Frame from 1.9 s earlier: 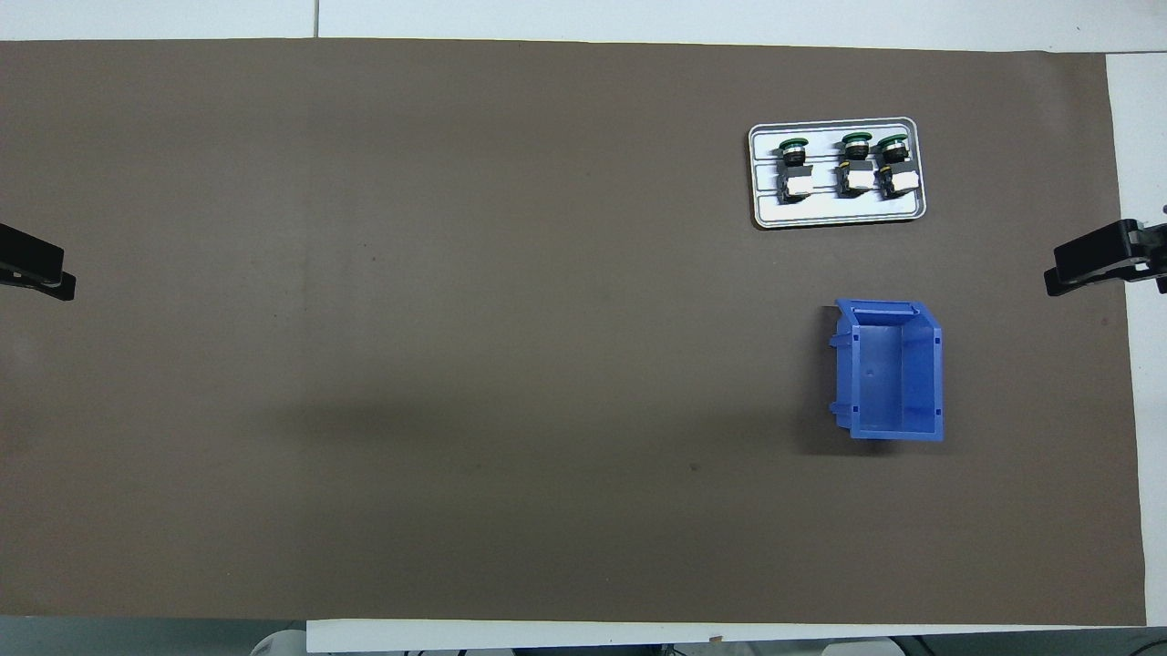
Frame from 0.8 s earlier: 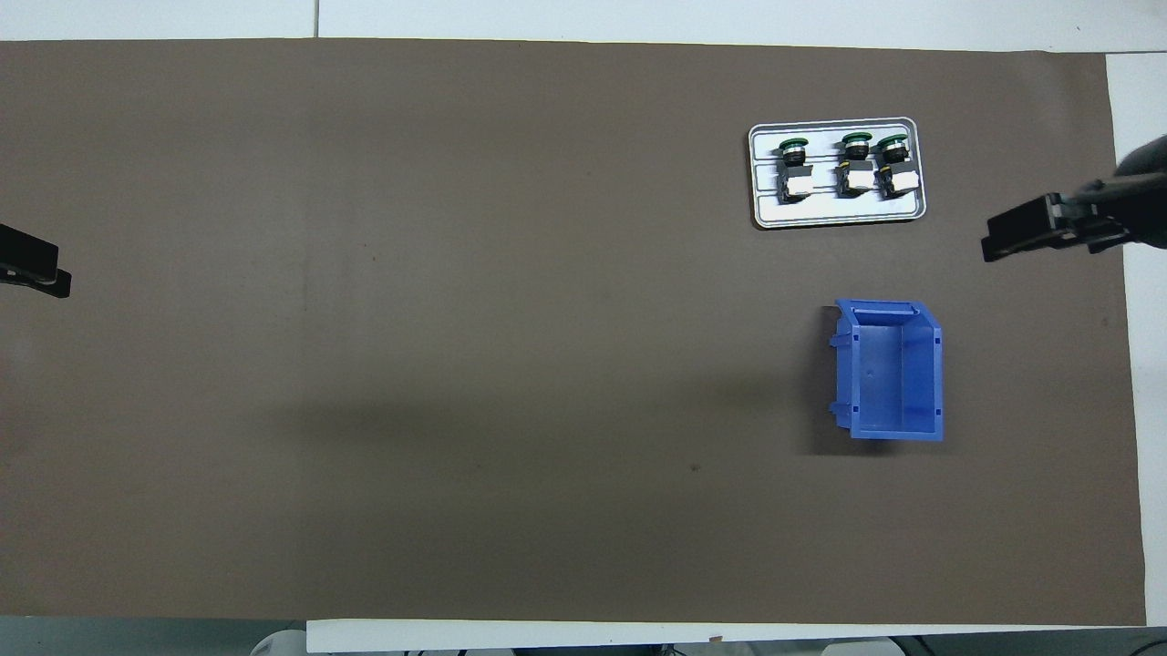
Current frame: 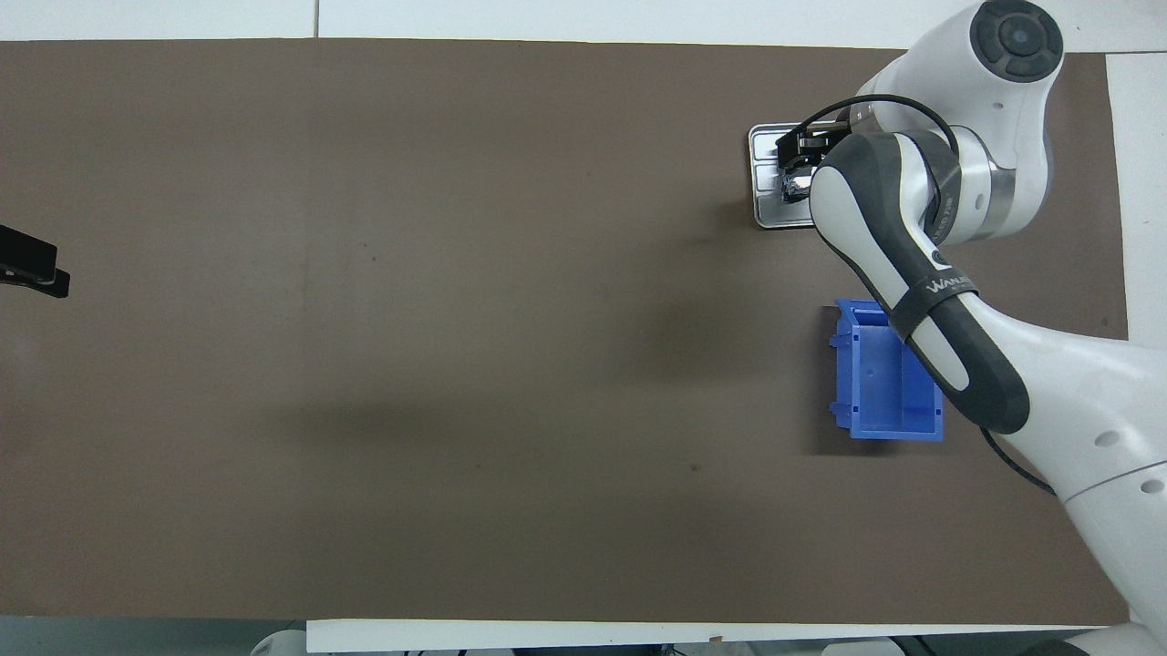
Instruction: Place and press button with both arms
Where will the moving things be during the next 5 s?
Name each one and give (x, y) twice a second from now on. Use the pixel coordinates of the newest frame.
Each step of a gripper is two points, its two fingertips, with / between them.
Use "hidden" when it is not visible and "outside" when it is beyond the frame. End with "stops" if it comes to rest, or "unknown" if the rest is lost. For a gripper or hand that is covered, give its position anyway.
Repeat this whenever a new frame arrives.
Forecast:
green push button: (795, 169) hidden hidden hidden hidden (637, 268) (596, 308) hidden hidden (569, 332) (569, 332)
robot's left gripper: (53, 285)/outside (52, 285)/outside (52, 285)/outside (57, 285)/outside (58, 286)/outside (57, 286)/outside (57, 286)/outside (54, 287)/outside (57, 288)/outside (69, 297)/outside (119, 298)/(12, 330)
robot's right gripper: (849, 163)/(789, 166) (817, 168)/(765, 172) (803, 175)/(777, 178) (824, 180)/(795, 183) (774, 255)/(741, 249) (636, 323)/(613, 302) (579, 327)/(575, 299) (561, 343)/(562, 316) (567, 339)/(568, 271) (765, 295)/(733, 217) (1039, 308)/(956, 244)

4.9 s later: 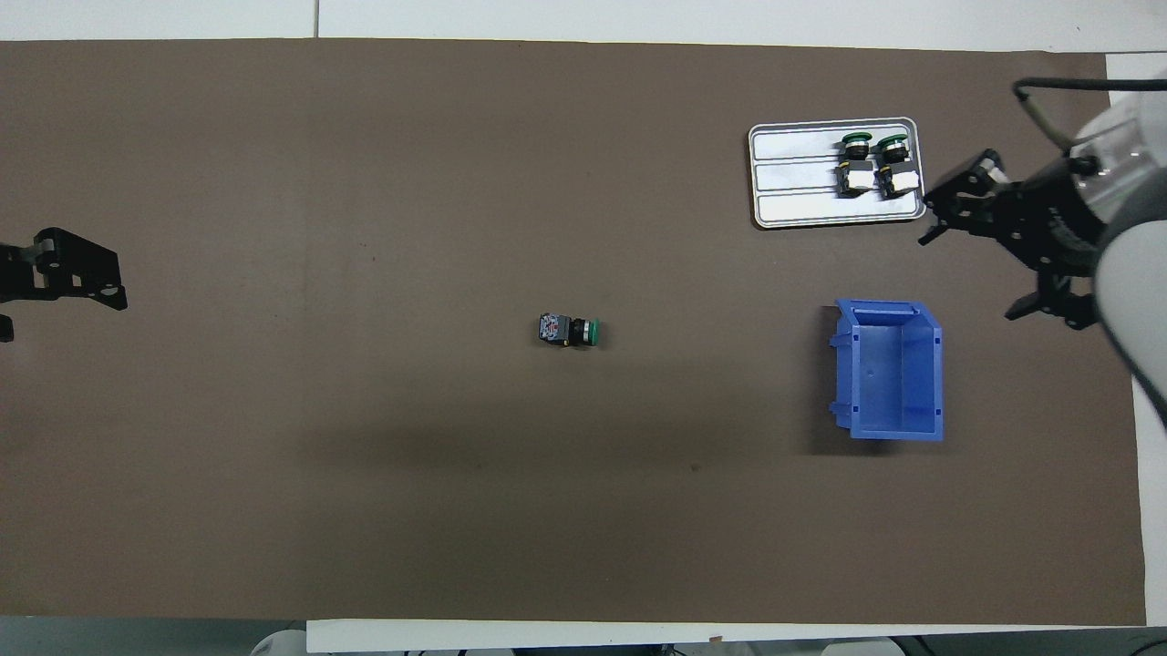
robot's left gripper: (112, 298)/(4, 328) (202, 293)/(107, 342) (326, 286)/(251, 346) (452, 278)/(406, 347) (530, 295)/(499, 363) (562, 291)/(544, 356) (581, 287)/(571, 351) (578, 298)/(571, 349) (578, 304)/(573, 342) (578, 313)/(575, 334) (573, 297)/(570, 320)
robot's right gripper: (1007, 306)/(929, 239) (1141, 309)/(1041, 283) (1141, 292)/(1041, 289) (1138, 295)/(1038, 293) stops

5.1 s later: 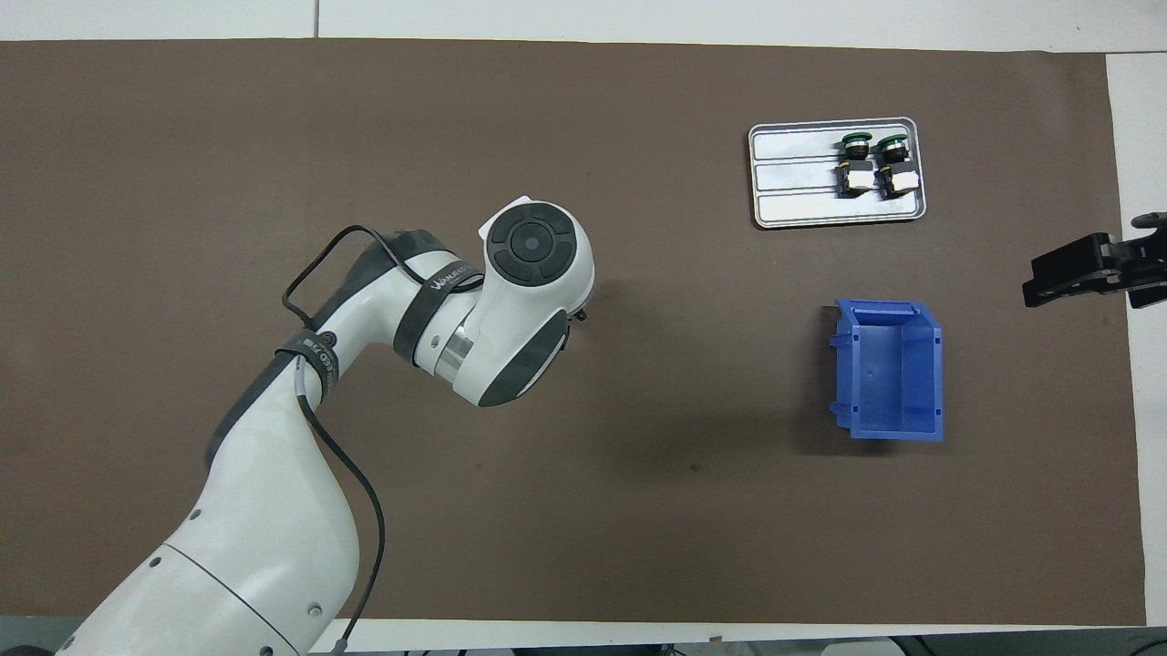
green push button: hidden (542, 290) (540, 286) (537, 282) (532, 289) (528, 308) (519, 321) (516, 332) (511, 334) stops
robot's left gripper: (562, 288)/(560, 310) (547, 279)/(545, 302) (566, 267)/(565, 291) (556, 269)/(557, 293) (539, 272)/(542, 297) (522, 287)/(526, 312) (515, 301)/(520, 324) (517, 313)/(522, 336) (514, 314)/(521, 347) (505, 304)/(516, 356) (488, 287)/(505, 351)

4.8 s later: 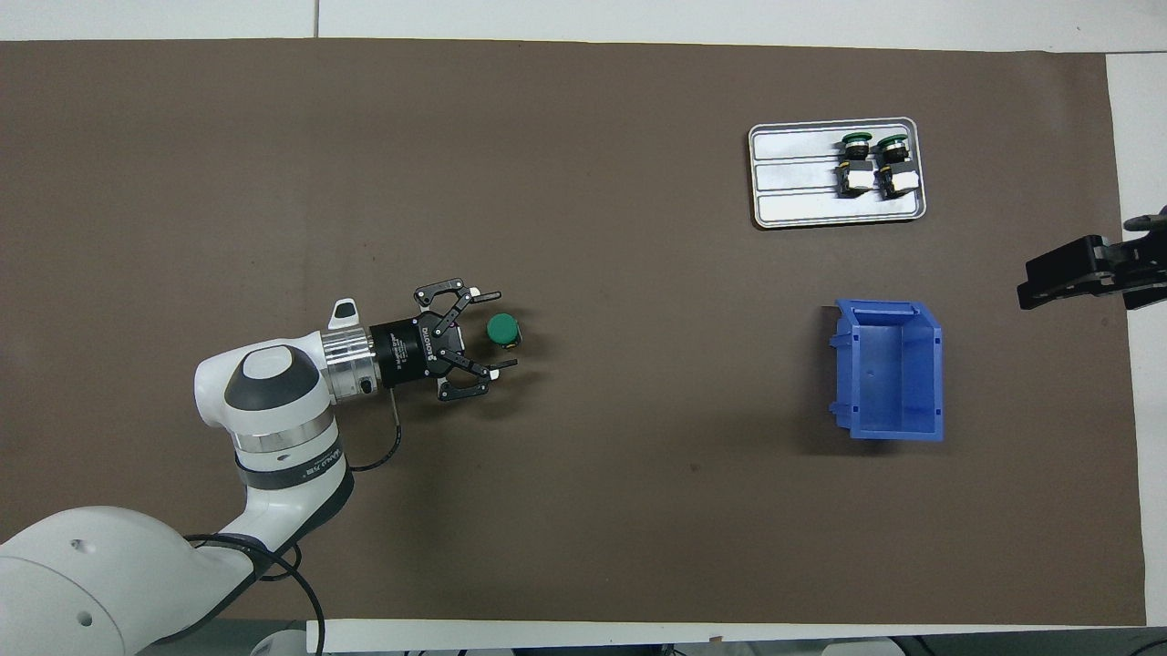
robot's left gripper: (494, 293)/(509, 354) (492, 292)/(507, 356) (486, 298)/(497, 364) (474, 296)/(471, 360) (471, 296)/(466, 352) (473, 316)/(460, 348) (452, 317)/(438, 336) (474, 318)/(464, 327) (485, 320)/(484, 321) (491, 322)/(490, 323) (499, 323)/(498, 324)

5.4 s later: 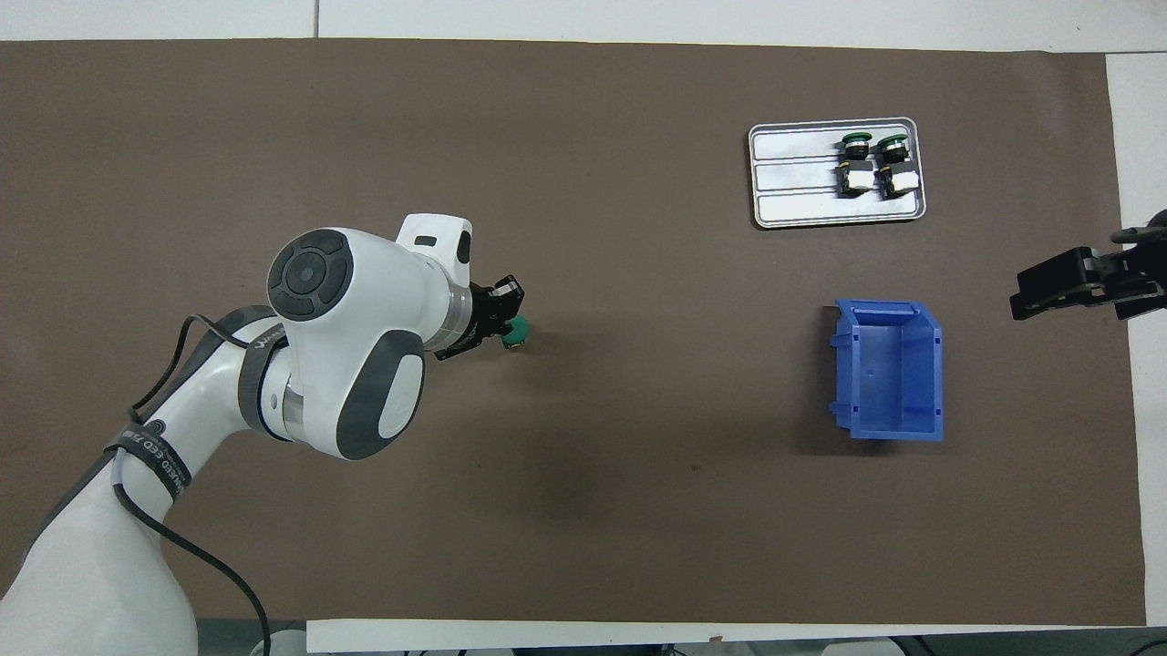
green push button: (512, 332) (505, 332) (505, 332) (505, 332) (505, 332) hidden hidden hidden (788, 257) (867, 294) (901, 331)
robot's left gripper: (503, 323)/(502, 324) (478, 308)/(468, 317) (394, 262)/(345, 303) (231, 264)/(156, 303) (120, 297)/(27, 329) (30, 297)/outside (28, 288)/outside (28, 281)/outside (74, 278)/outside (89, 291)/outside (92, 297)/outside
robot's right gripper: (1118, 307)/(1020, 307) (1118, 307)/(1020, 307) (1050, 274)/(954, 283) (787, 246)/(699, 260) (565, 265)/(487, 272) (522, 286)/(456, 299) (533, 312)/(474, 322) (513, 332)/(489, 335) (694, 243)/(667, 244) (902, 287)/(874, 288) (916, 326)/(889, 326)

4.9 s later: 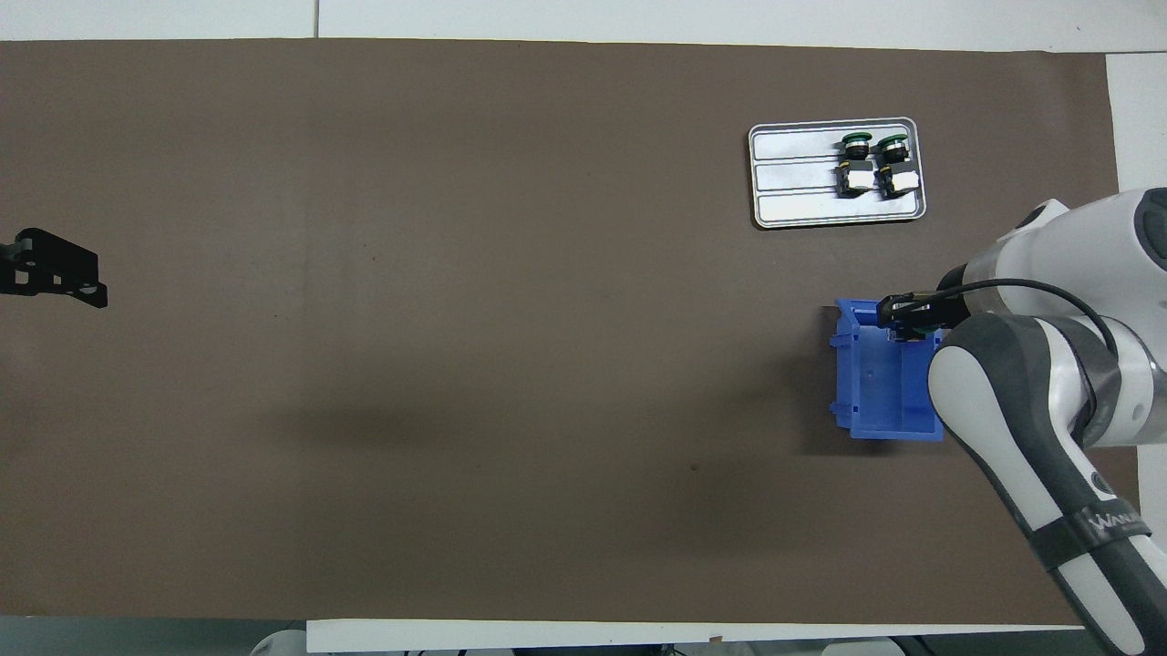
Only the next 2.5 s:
green push button: (904, 326) (889, 344) stops
robot's right gripper: (917, 323)/(891, 323) (900, 340)/(875, 340) (909, 339)/(867, 339) (955, 322)/(882, 324) (1096, 293)/(997, 296) (1110, 278)/(1008, 282)

